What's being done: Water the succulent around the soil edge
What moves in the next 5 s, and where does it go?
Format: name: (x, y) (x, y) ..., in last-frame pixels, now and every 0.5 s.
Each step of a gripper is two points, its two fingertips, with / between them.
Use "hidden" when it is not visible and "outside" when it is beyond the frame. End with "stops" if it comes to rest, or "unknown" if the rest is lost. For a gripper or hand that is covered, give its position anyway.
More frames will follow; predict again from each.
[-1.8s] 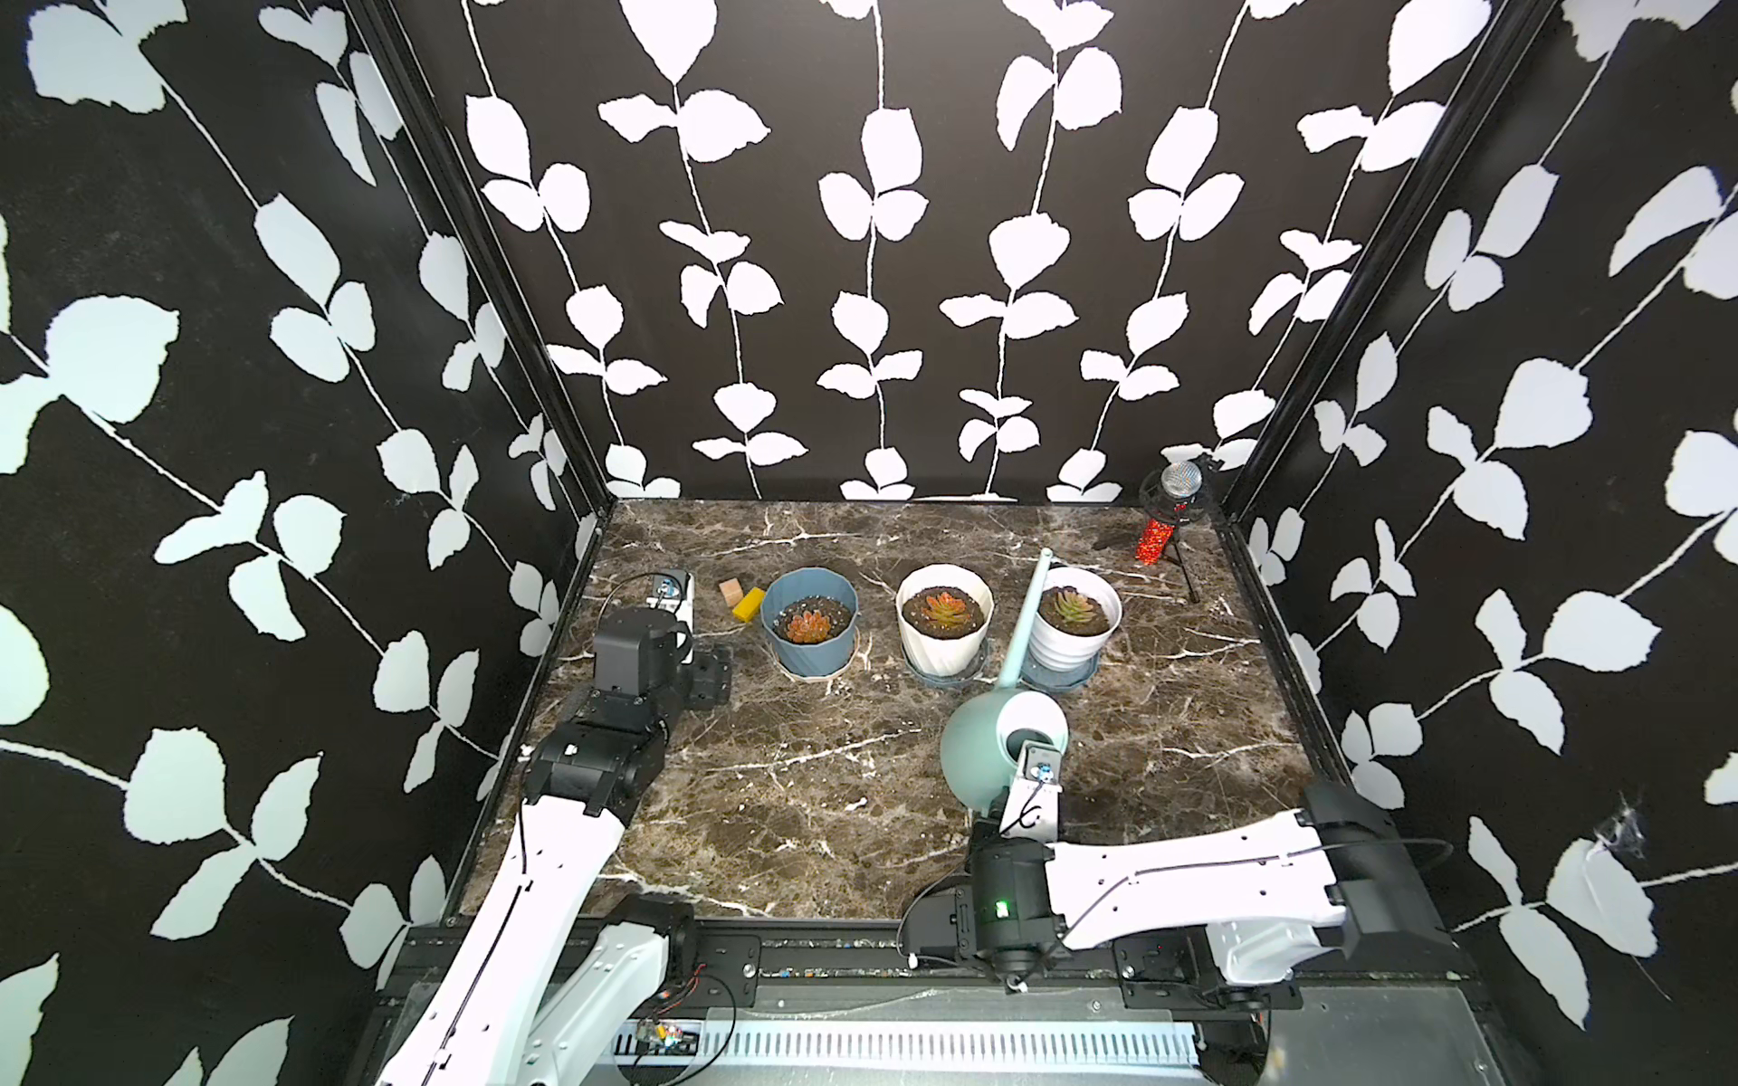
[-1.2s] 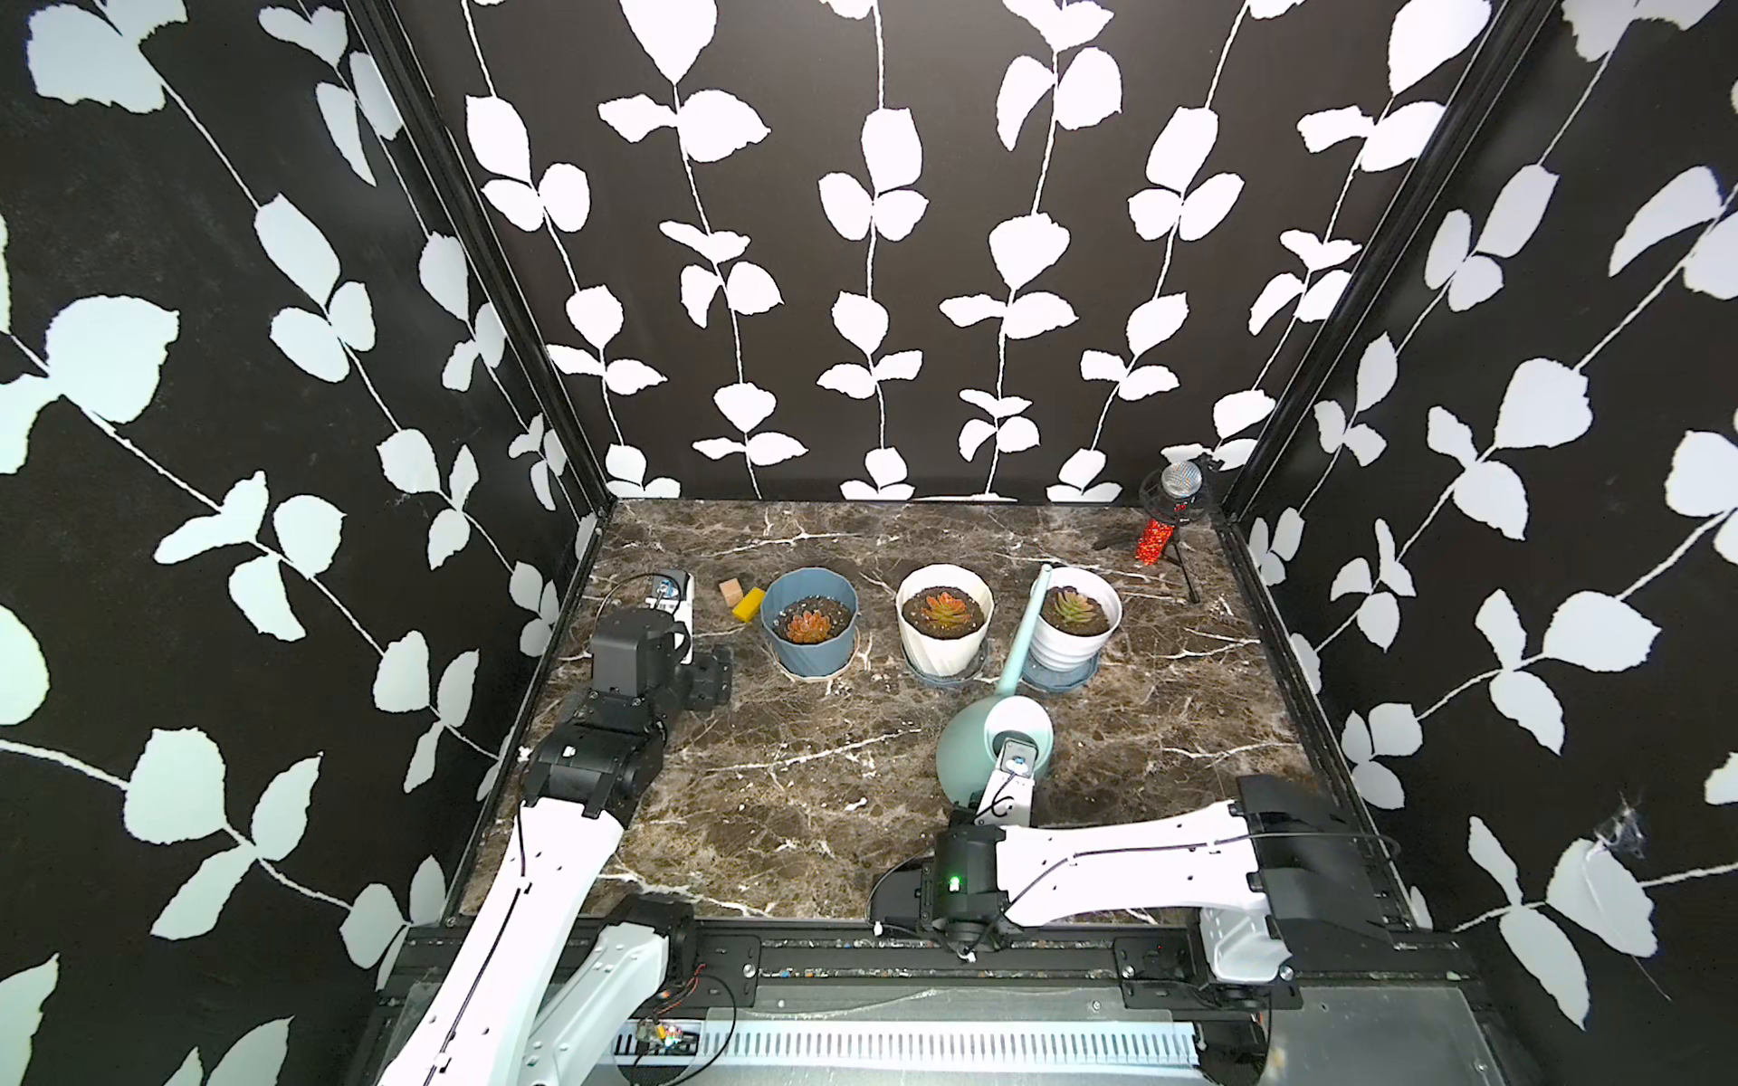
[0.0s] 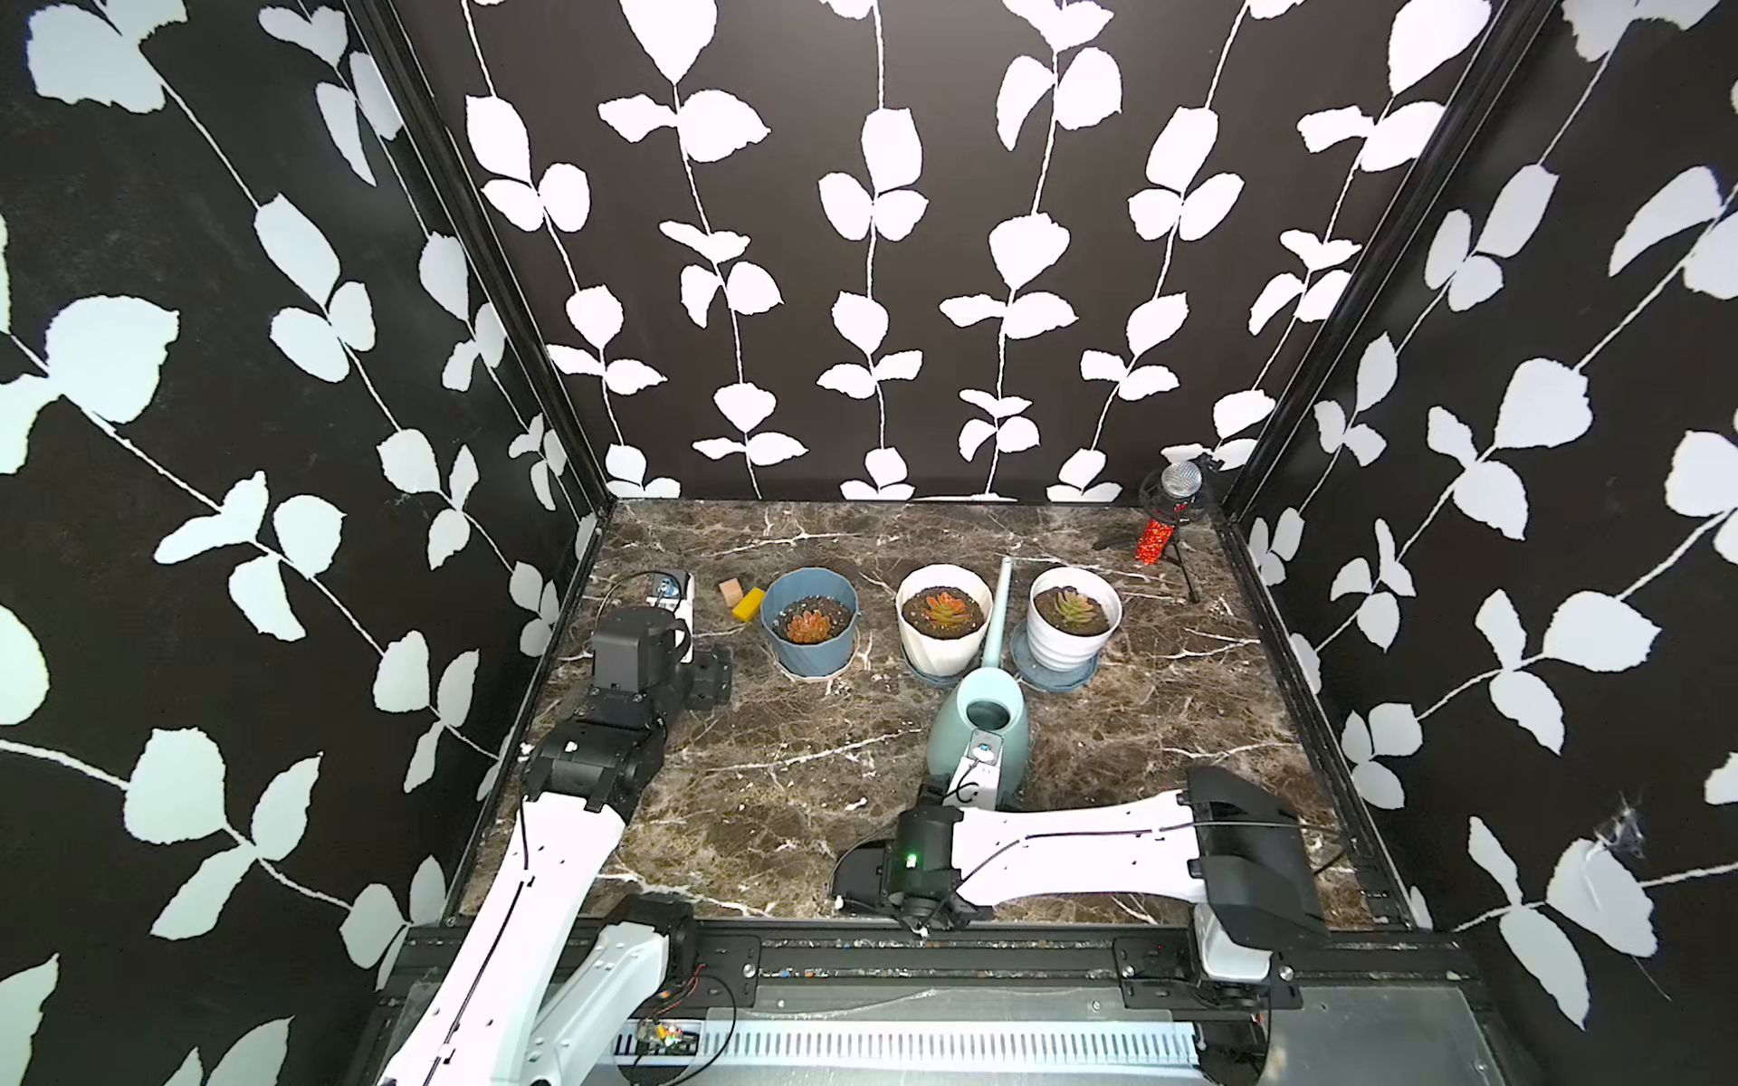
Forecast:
mint green watering can: (980, 725) (980, 725) (980, 725) (980, 725) (980, 725) (980, 722) (983, 714) (964, 741) (953, 673) (817, 464) (687, 538)
left gripper: (635, 643)/(728, 643) (717, 627)/(801, 646) (907, 679)/(991, 719) (919, 719)/(1010, 745) (931, 760)/(1029, 771) (956, 760)/(999, 766) (972, 760)/(991, 763) (945, 790)/(964, 795) (907, 733)/(926, 741) (796, 508)/(815, 516) (671, 559)/(684, 573)
right gripper: (961, 774)/(980, 776) (942, 790)/(1043, 795) (1151, 657)/(1252, 706) (1192, 658)/(1291, 709) (1233, 660)/(1331, 711) (1233, 660)/(1331, 711) (1233, 660)/(1331, 711) (1233, 657)/(1331, 711) (1230, 657)/(1328, 711) (1198, 665)/(1306, 700) (1203, 671)/(1320, 692)

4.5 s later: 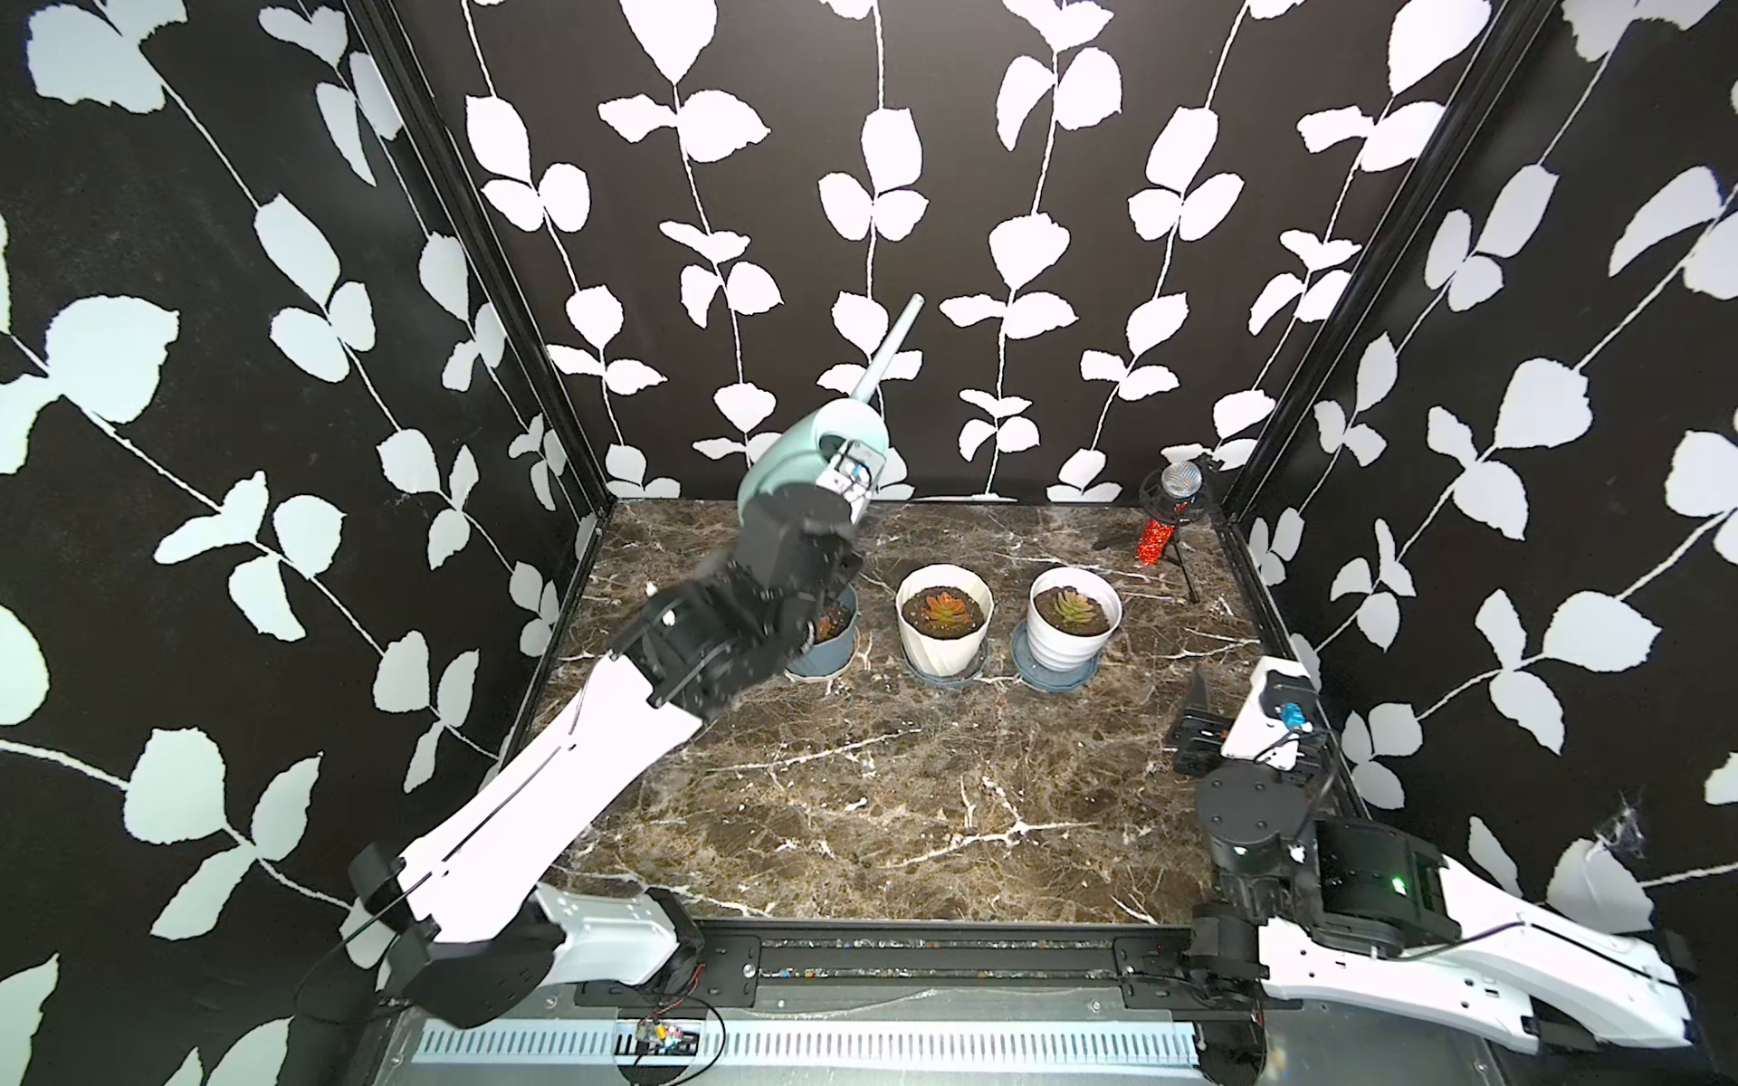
mint green watering can: (817, 464) (687, 538) (670, 578) (664, 601) (668, 607) (674, 610) (679, 614) (665, 611) (673, 611) (690, 614) (688, 620)
left gripper: (796, 508)/(815, 516) (671, 559)/(684, 573) (661, 594)/(673, 608) (659, 615)/(670, 628) (664, 620)/(674, 634) (670, 622)/(679, 636) (676, 624)/(684, 638) (663, 622)/(671, 635) (671, 622)/(679, 635) (687, 627)/(695, 641) (682, 636)/(690, 649)

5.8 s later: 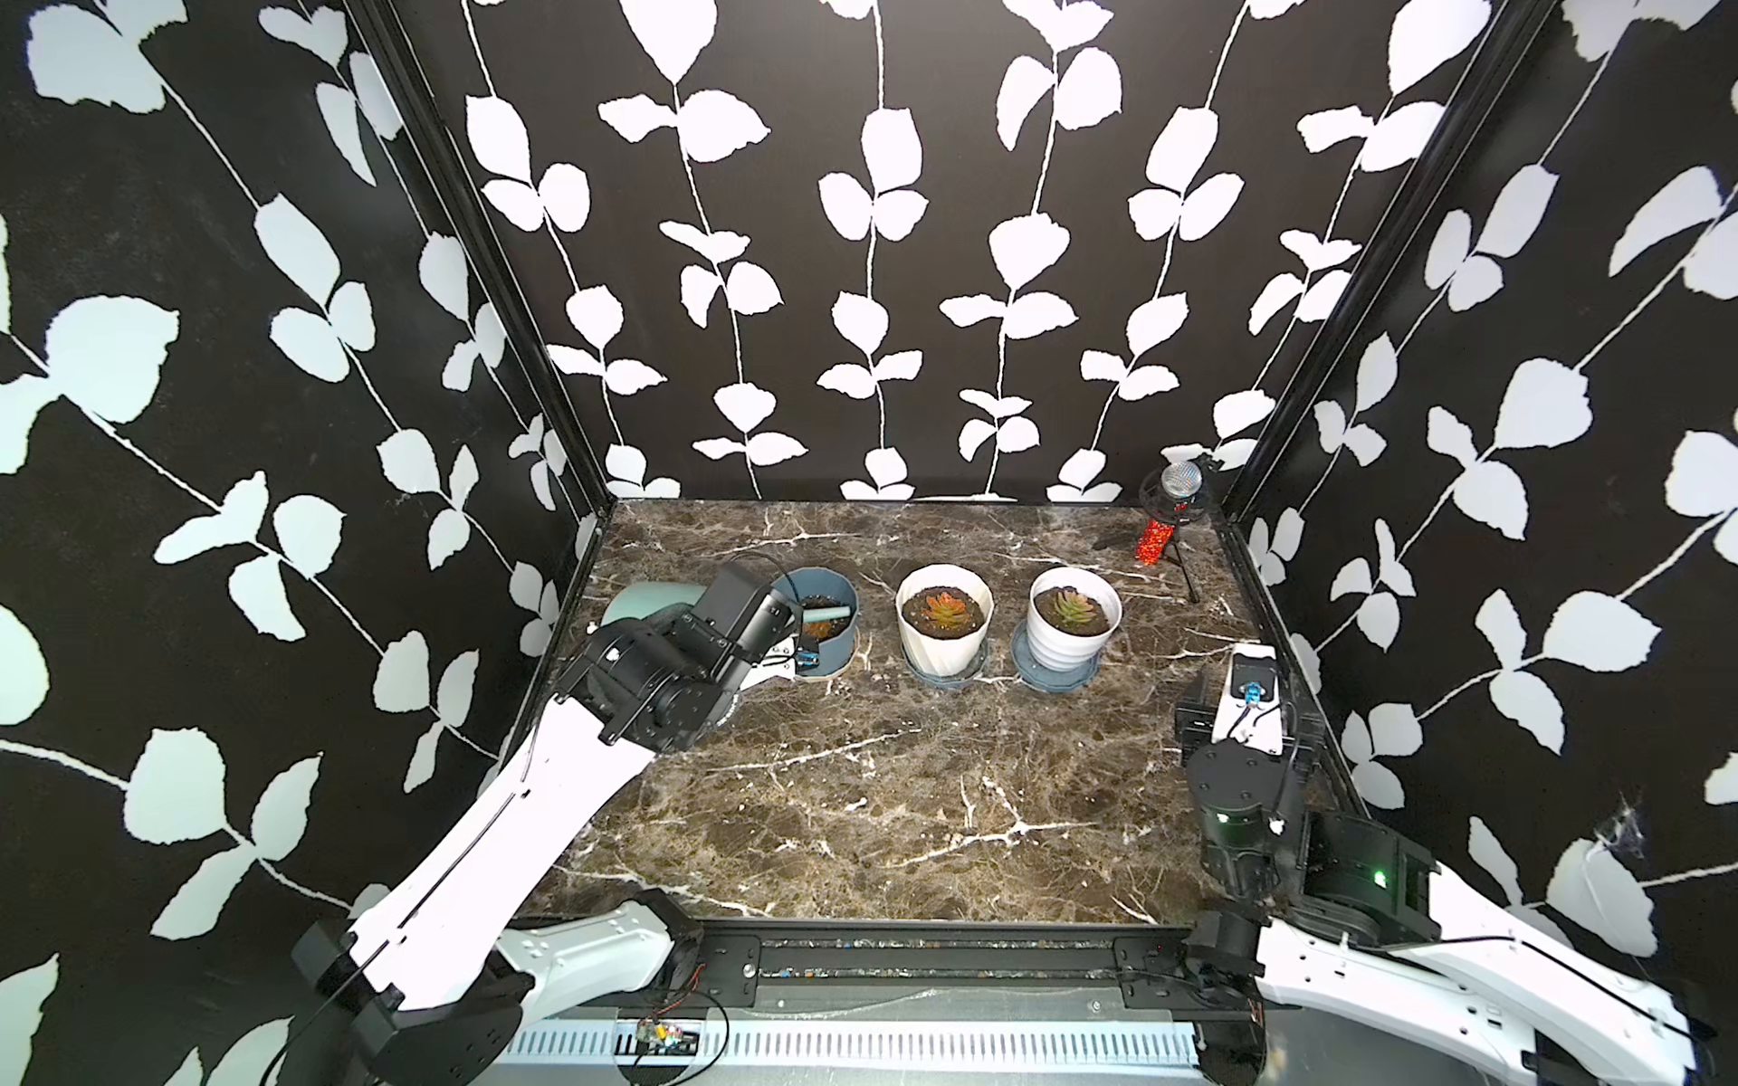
mint green watering can: (684, 630) (670, 637) (655, 643) (636, 651) (616, 658) (603, 662) (601, 657) (603, 652) (611, 644) (625, 633) (638, 622)
left gripper: (673, 649)/(682, 662) (658, 659)/(666, 673) (642, 669)/(650, 683) (624, 680)/(632, 694) (606, 691)/(614, 704) (595, 694)/(604, 707) (598, 686)/(607, 700) (604, 678)/(612, 691) (614, 668)/(622, 681) (627, 654)/(635, 668) (641, 641)/(649, 654)

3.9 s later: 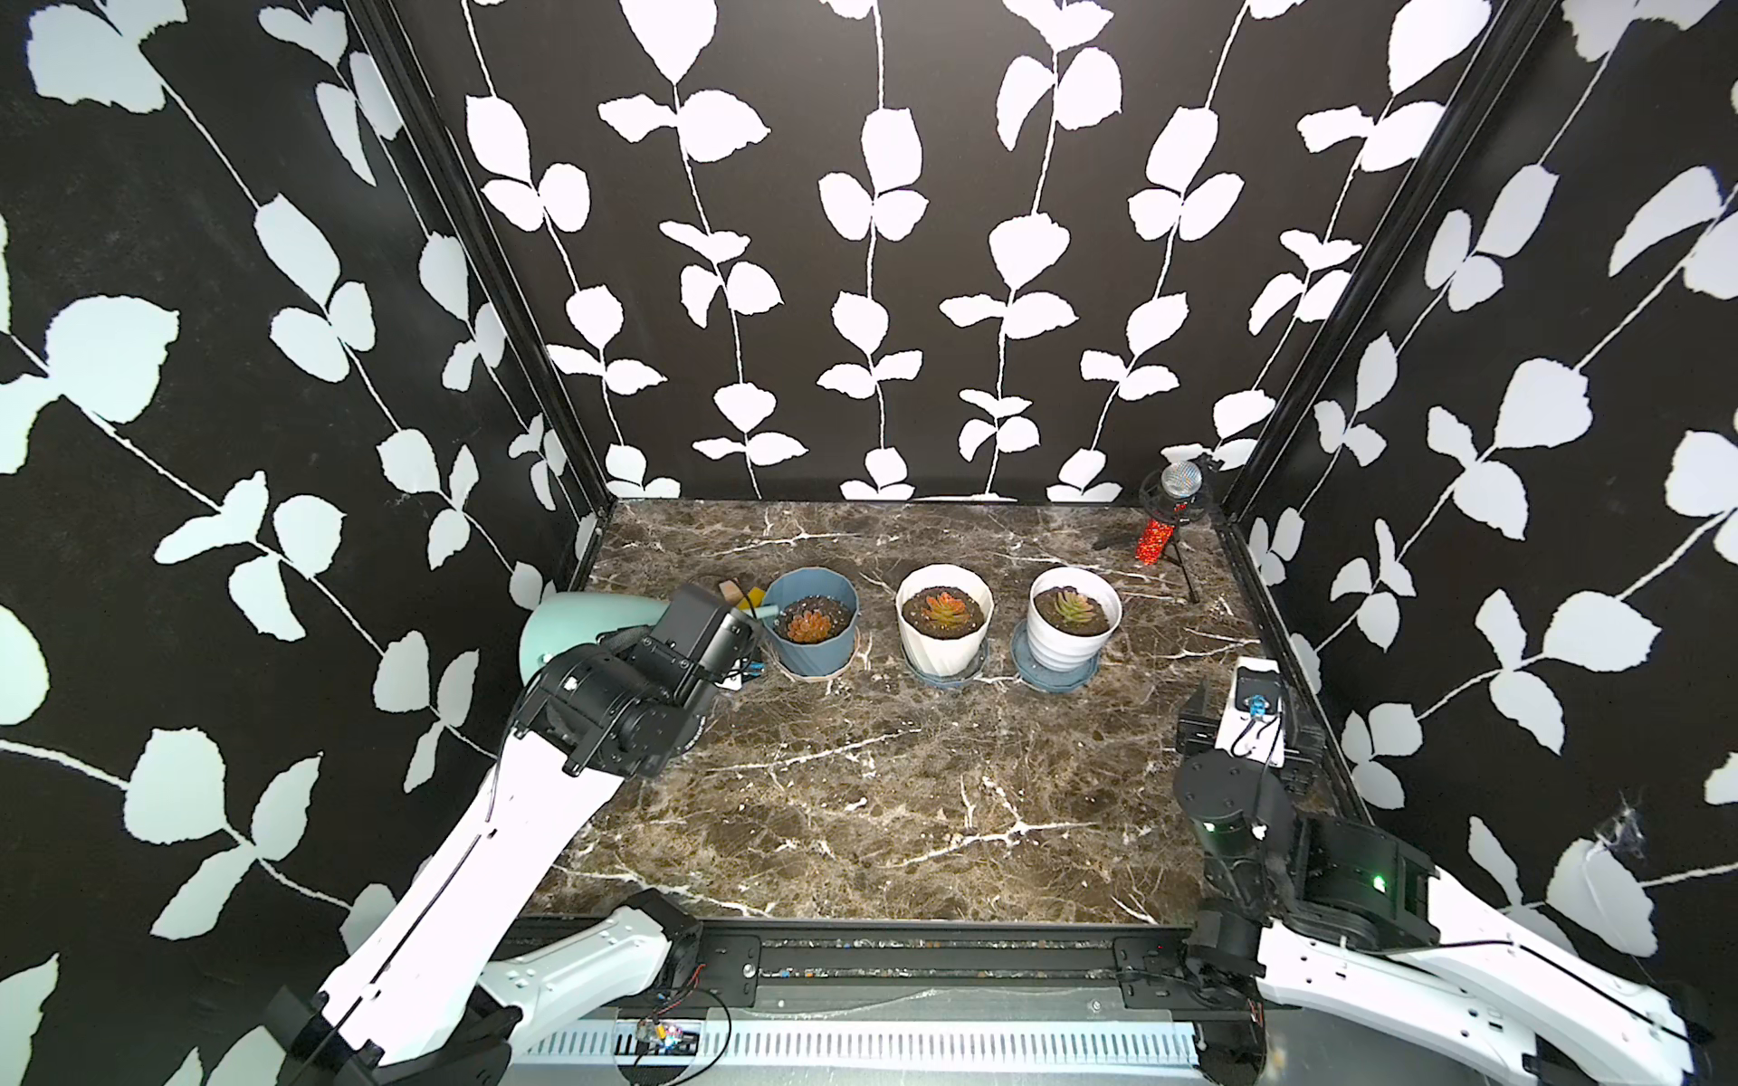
mint green watering can: (608, 646) (622, 635) (635, 624) (672, 609) (789, 574) (999, 627) (948, 665) (953, 719) stops
left gripper: (611, 671)/(619, 684) (625, 657)/(633, 671) (638, 643)/(646, 657) (665, 630)/(674, 643) (729, 616)/(744, 630) (959, 684)/(978, 695) (931, 717)/(951, 722) (940, 766)/(959, 771) (937, 757)/(973, 767) (861, 691)/(964, 714) (678, 614)/(778, 620)
right gripper: (1198, 681)/(1312, 698) (1204, 683)/(1318, 700) (1210, 684)/(1324, 703) (1214, 684)/(1326, 703) (1216, 682)/(1328, 703) (1236, 681)/(1347, 714) (1255, 690)/(1363, 736) (1252, 690)/(1358, 738) (1217, 684)/(1326, 717) (1123, 646)/(1230, 646) (1137, 627)/(1226, 628)

